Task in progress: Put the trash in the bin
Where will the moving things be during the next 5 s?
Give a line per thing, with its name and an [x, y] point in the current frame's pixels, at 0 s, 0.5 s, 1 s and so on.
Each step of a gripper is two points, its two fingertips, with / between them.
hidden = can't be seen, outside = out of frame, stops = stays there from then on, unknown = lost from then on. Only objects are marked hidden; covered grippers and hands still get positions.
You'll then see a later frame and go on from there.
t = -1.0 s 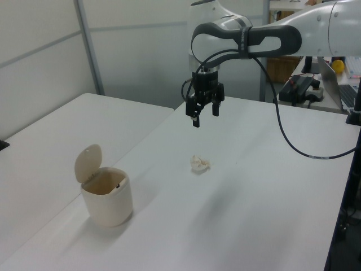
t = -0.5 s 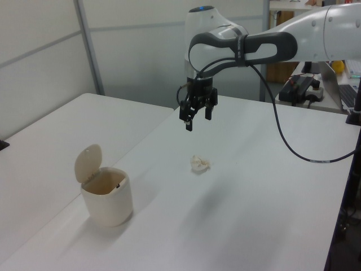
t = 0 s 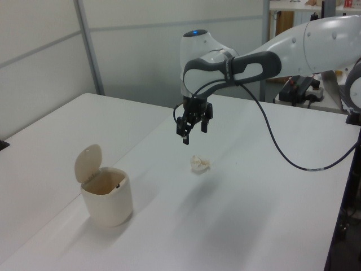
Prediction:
crumpled white tissue: [200, 164] [200, 164] [200, 164] [200, 164] [199, 163] [194, 157] [174, 155] [140, 152] [119, 168] hidden hidden
gripper: [204, 132]/[187, 143] [205, 140]/[189, 152] [204, 149]/[189, 162] [203, 155]/[188, 169] [200, 160]/[192, 169] [196, 160]/[192, 164] [173, 155]/[169, 158] [140, 150]/[134, 152] [113, 170]/[107, 171] [121, 167]/[102, 170] [145, 164]/[120, 173]

